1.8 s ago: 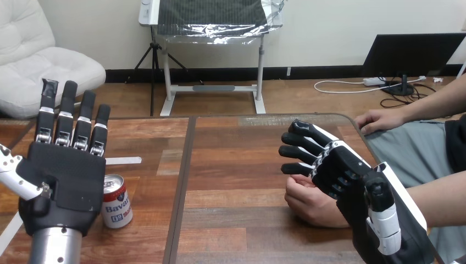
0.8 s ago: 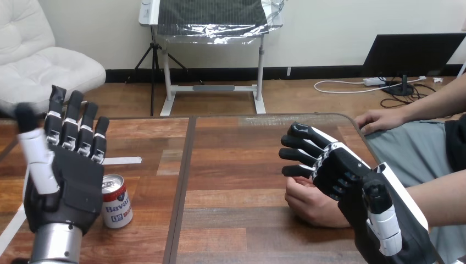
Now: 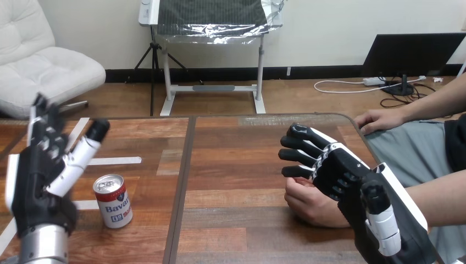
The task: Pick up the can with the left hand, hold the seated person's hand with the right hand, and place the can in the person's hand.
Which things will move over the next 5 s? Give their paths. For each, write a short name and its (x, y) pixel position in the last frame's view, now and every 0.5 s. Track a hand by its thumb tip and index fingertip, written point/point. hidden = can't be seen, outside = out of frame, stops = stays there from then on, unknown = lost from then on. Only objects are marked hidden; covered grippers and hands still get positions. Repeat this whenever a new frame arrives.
left robot hand: (103, 123)/(40, 96) (111, 142)/(28, 102) (131, 162)/(49, 104) (135, 169)/(57, 105) (140, 176)/(65, 106) (139, 183)/(71, 114) (138, 190)/(77, 121) (138, 198)/(84, 128) (136, 203)/(93, 135) (137, 203)/(96, 140) (138, 207)/(99, 150)

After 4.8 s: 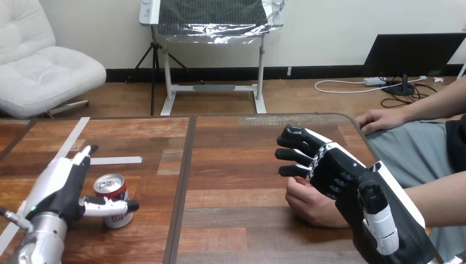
left robot hand: (138, 206)/(97, 147) (138, 210)/(101, 154) (138, 211)/(105, 159) (140, 204)/(108, 153) (140, 203)/(110, 154) (140, 206)/(113, 158) (142, 206)/(116, 160) (143, 206)/(120, 161) (144, 207)/(124, 163) (142, 213)/(127, 171) (140, 215)/(127, 174)

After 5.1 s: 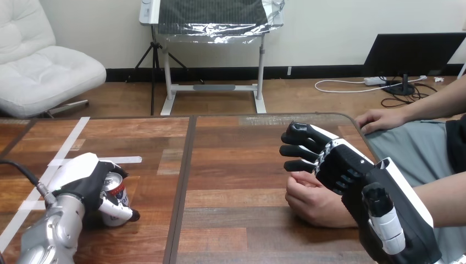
left robot hand: (139, 216)/(127, 175) (138, 215)/(125, 175) (138, 215)/(124, 176) (137, 211)/(123, 173) (137, 205)/(122, 168) (136, 199)/(122, 164) (134, 199)/(122, 166) (134, 199)/(123, 170) (133, 201)/(122, 171) (130, 205)/(119, 171) (132, 199)/(117, 163)

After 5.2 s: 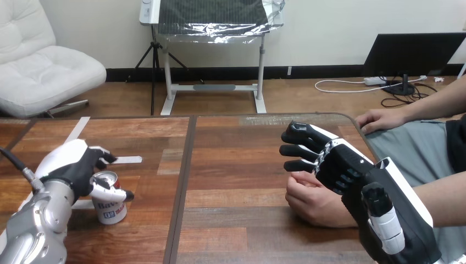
left robot hand: (133, 196)/(116, 160) (132, 192)/(113, 150) (131, 194)/(112, 152) (133, 195)/(114, 154) (131, 195)/(112, 155) (128, 196)/(110, 155) (126, 198)/(109, 157) (124, 199)/(108, 159) (124, 200)/(108, 161) (124, 202)/(108, 163) (124, 204)/(109, 166)

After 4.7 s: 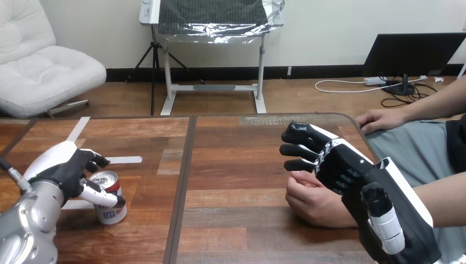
left robot hand: (124, 202)/(108, 163) (125, 206)/(110, 167) (128, 213)/(111, 171) (129, 215)/(111, 172) (128, 216)/(110, 172) (125, 216)/(109, 172) (122, 216)/(108, 175) (128, 217)/(108, 177) (128, 216)/(106, 177) (128, 214)/(105, 176) (134, 206)/(113, 168)
right robot hand: (373, 185)/(289, 125) (372, 185)/(288, 126) (372, 185)/(289, 126) (373, 185)/(290, 125) (373, 185)/(289, 124) (374, 185)/(289, 124) (374, 185)/(289, 123) (374, 185)/(289, 123) (368, 185)/(288, 124) (354, 187)/(285, 126) (337, 187)/(287, 126)

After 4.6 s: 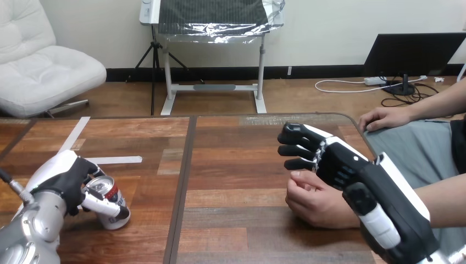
red and white beer can: (108, 202) (116, 191) (123, 180) (130, 171) (135, 165) (139, 160) (141, 155) stops
left robot hand: (128, 214)/(105, 176) (135, 204)/(115, 166) (143, 193)/(125, 156) (150, 185)/(133, 148) (156, 179)/(138, 142) (161, 174)/(143, 136) (163, 170)/(147, 132) stops
right robot hand: (351, 187)/(284, 127) (334, 187)/(288, 126) (317, 187)/(292, 126) (309, 188)/(299, 126) (315, 190)/(310, 127) (321, 193)/(319, 130) (328, 203)/(323, 141) (338, 218)/(327, 158) (346, 227)/(331, 169) (350, 232)/(334, 175) (356, 241)/(337, 178)

